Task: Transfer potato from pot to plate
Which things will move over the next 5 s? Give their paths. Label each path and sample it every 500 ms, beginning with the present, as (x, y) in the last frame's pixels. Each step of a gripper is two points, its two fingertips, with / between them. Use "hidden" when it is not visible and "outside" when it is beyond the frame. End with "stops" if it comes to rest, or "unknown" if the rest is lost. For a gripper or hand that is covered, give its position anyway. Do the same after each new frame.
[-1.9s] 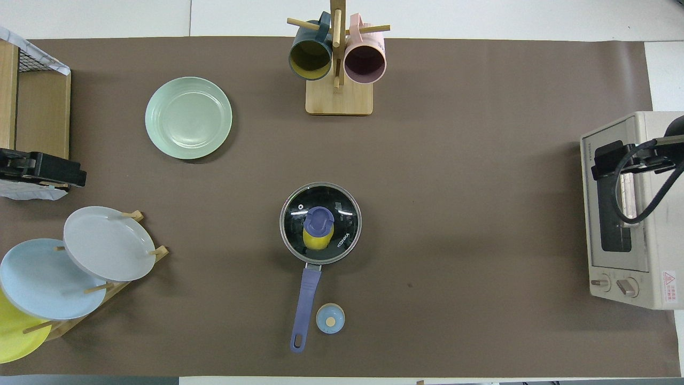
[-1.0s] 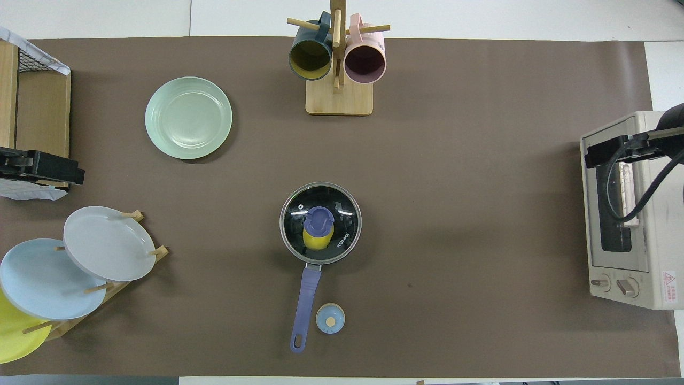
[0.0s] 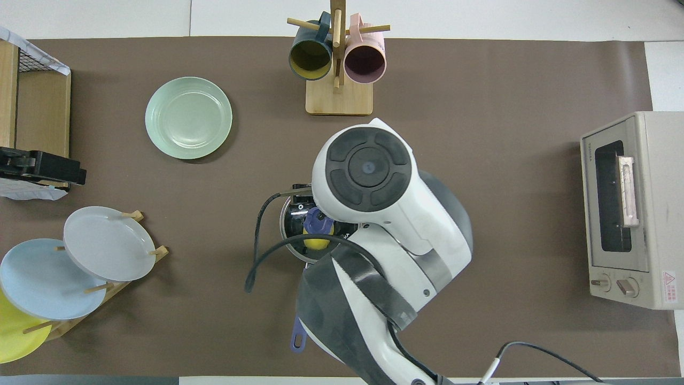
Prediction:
glass lid with blue knob: (321, 222) hidden hidden (321, 222) (324, 218) (395, 172) (471, 161) (484, 180) (482, 188) stops
robot's left gripper: (77, 175)/(15, 171) (77, 175)/(15, 171) (76, 174)/(14, 171) (76, 174)/(13, 170) (77, 168)/(15, 165) (78, 168)/(17, 165) (146, 163)/(87, 164) (259, 176)/(207, 178) (329, 208)/(285, 205) (338, 228)/(298, 223) (339, 233)/(299, 228)
robot's right gripper: (363, 193)/(314, 196) (339, 206)/(294, 213) (342, 216)/(300, 224) (339, 217)/(303, 224) (335, 214)/(305, 220) (407, 160)/(377, 170) (491, 145)/(464, 157) (501, 170)/(476, 181) (498, 178)/(472, 188) (527, 162)/(485, 174) (613, 157)/(559, 162)

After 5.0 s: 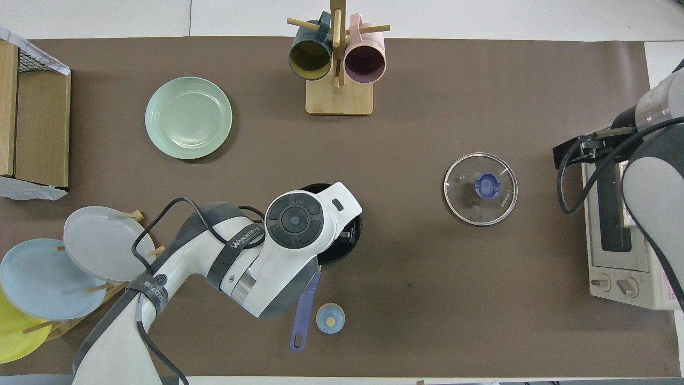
yellow potato: hidden hidden hidden hidden hidden (297, 196) (203, 134) (158, 102) (174, 109) (181, 116) (184, 113)
robot's left gripper: (339, 233)/(299, 228) (343, 236)/(304, 231) (344, 239)/(307, 234) (339, 237)/(315, 234) (338, 226)/(314, 223) (313, 205)/(286, 203) (216, 136)/(187, 137) (164, 107)/(137, 108) (186, 116)/(164, 117) (192, 123)/(169, 123) (164, 107)/(122, 108)
robot's right gripper: (611, 157)/(558, 163) (623, 157)/(569, 161) (624, 161)/(569, 164) (633, 154)/(577, 156) (649, 154)/(593, 154) stops

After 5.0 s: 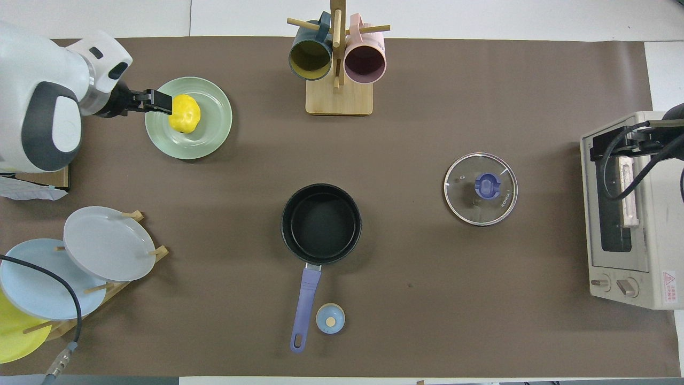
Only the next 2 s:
robot's left gripper: (166, 107)/(125, 109) (93, 131)/(37, 134) (70, 177)/(10, 180) (65, 184)/(4, 188) (69, 186)/(8, 188)

